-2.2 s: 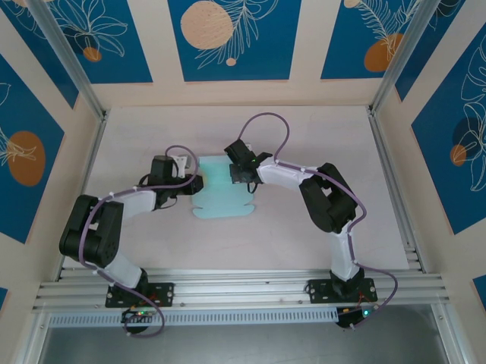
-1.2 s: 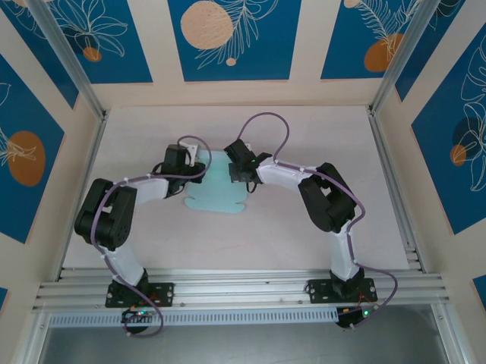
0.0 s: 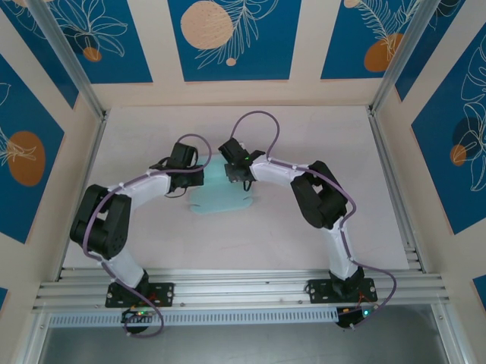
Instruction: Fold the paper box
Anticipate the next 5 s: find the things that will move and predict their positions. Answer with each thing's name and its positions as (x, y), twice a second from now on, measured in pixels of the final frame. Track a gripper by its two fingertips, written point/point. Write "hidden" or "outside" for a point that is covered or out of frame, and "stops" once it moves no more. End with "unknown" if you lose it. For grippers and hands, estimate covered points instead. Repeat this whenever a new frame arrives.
light blue paper box: (219, 184) (217, 181) (207, 183) (210, 183) (212, 184) (210, 187) (213, 189) (220, 189) (228, 189) stops
robot's left gripper: (197, 176)/(198, 176) (196, 173)/(196, 173) (190, 170)/(190, 170) (193, 170)/(200, 168) (191, 174)/(200, 173) (193, 183)/(194, 183) (190, 185)/(192, 185) (181, 176)/(202, 166) (162, 175)/(183, 164) (174, 180)/(191, 171) (180, 173)/(188, 170)
robot's right gripper: (236, 171)/(241, 170) (239, 166)/(241, 166) (233, 172)/(235, 172) (235, 175)/(237, 175) (235, 178)/(237, 177) (233, 179)/(235, 179) (232, 180)/(234, 180) (234, 178)/(236, 178) (246, 186)/(247, 185) (236, 182)/(251, 174) (240, 141)/(253, 136)

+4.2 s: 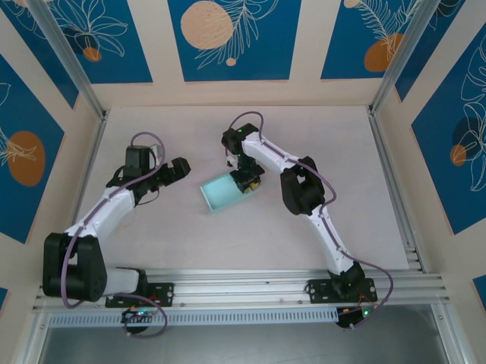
light blue paper box: (230, 189) (229, 190) (228, 192) (228, 190) (230, 185) (232, 181) (232, 181) (232, 182) (234, 183) (236, 183) (237, 180)
robot's left gripper: (167, 178)/(187, 167) (175, 179)/(191, 170) (182, 178)/(189, 175) (197, 193)/(203, 191) (211, 211)/(217, 209) (208, 192)/(219, 191) (190, 153)/(201, 162) (207, 150)/(211, 162) (214, 162)/(217, 170) (217, 163)/(218, 166) (219, 167)/(219, 167)
robot's right gripper: (247, 191)/(251, 189) (230, 170)/(246, 161) (259, 142)/(271, 140) (264, 213)/(271, 214) (251, 193)/(257, 194) (271, 167)/(277, 168) (274, 177)/(287, 177) (260, 181)/(279, 179) (254, 179)/(267, 176) (258, 181)/(267, 178) (265, 181)/(268, 180)

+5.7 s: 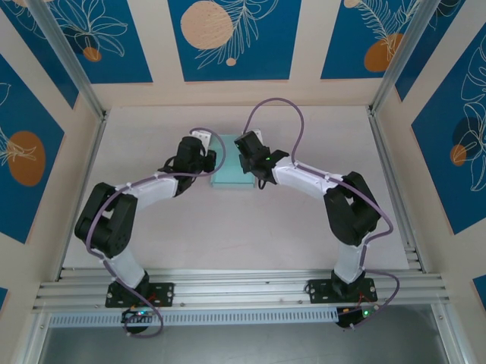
light blue paper box: (233, 162) (232, 164) (231, 169) (230, 173) (229, 176) (227, 178) (226, 178) (224, 179) (225, 187) (226, 200) (225, 200)
robot's left gripper: (213, 152)/(213, 152) (211, 157)/(211, 157) (211, 162)/(211, 162) (211, 167)/(211, 167) (210, 179)/(214, 179) (199, 192)/(220, 197) (178, 172)/(202, 173) (214, 160)/(222, 161) (219, 173)/(224, 173) (218, 177)/(223, 177) (217, 158)/(222, 158)
robot's right gripper: (252, 157)/(254, 156) (249, 158)/(251, 158) (248, 166)/(249, 166) (249, 170)/(250, 170) (249, 178)/(250, 178) (246, 178)/(247, 178) (245, 178)/(245, 178) (243, 178)/(244, 178) (236, 189)/(249, 185) (241, 202)/(259, 195) (237, 197)/(258, 189)

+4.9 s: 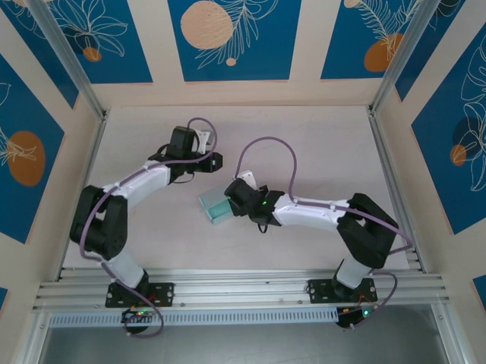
light blue paper box: (226, 200) (225, 198) (226, 196) (228, 194) (226, 195) (225, 196) (227, 196) (222, 196) (227, 194) (232, 192) (237, 191)
robot's left gripper: (217, 161)/(223, 162) (222, 172)/(226, 172) (223, 186)/(226, 187) (227, 184)/(230, 184) (224, 186)/(226, 186) (204, 180)/(214, 180) (198, 195)/(204, 194) (200, 189)/(201, 188) (193, 194)/(205, 190) (208, 180)/(224, 205) (220, 185)/(227, 209)
robot's right gripper: (238, 200)/(258, 192) (242, 202)/(264, 194) (254, 189)/(276, 187) (242, 185)/(262, 185) (242, 193)/(257, 194) (239, 193)/(256, 194) (240, 185)/(258, 188) (235, 188)/(249, 194) (231, 185)/(239, 191) (243, 183)/(249, 190) (244, 185)/(249, 194)

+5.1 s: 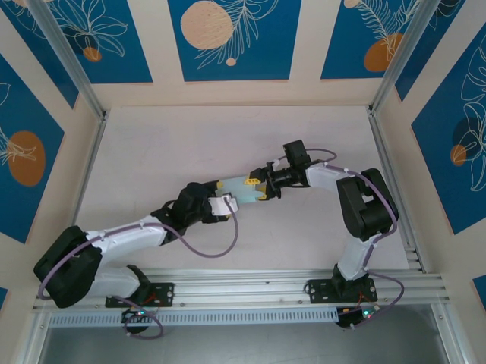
robot's right gripper: (245, 184)/(249, 194) (246, 184)/(253, 198) (273, 170)/(281, 183) (269, 177)/(283, 179) (260, 182)/(274, 180) (256, 188)/(268, 184) (258, 187)/(264, 186) (257, 183)/(264, 182) (258, 176)/(270, 172) (256, 170)/(266, 164) (255, 172)/(261, 167)

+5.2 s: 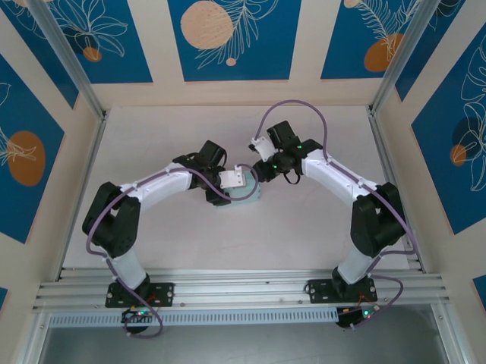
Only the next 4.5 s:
light blue paper box: (237, 189) (236, 189) (233, 186) (231, 185) stops
robot's left gripper: (226, 183)/(228, 199) (226, 182)/(229, 198) (224, 181)/(227, 195) (223, 174)/(230, 195) (201, 153)/(214, 169) (192, 173)/(202, 182) (196, 174)/(202, 179) (201, 175)/(201, 175) stops
robot's right gripper: (254, 174)/(259, 170) (255, 173)/(257, 172) (253, 172)/(254, 172) (253, 173)/(253, 173) (251, 175)/(251, 175) (249, 177)/(249, 176) (248, 176)/(249, 176) (247, 175)/(248, 175) (245, 181)/(249, 179) (244, 181)/(253, 178)

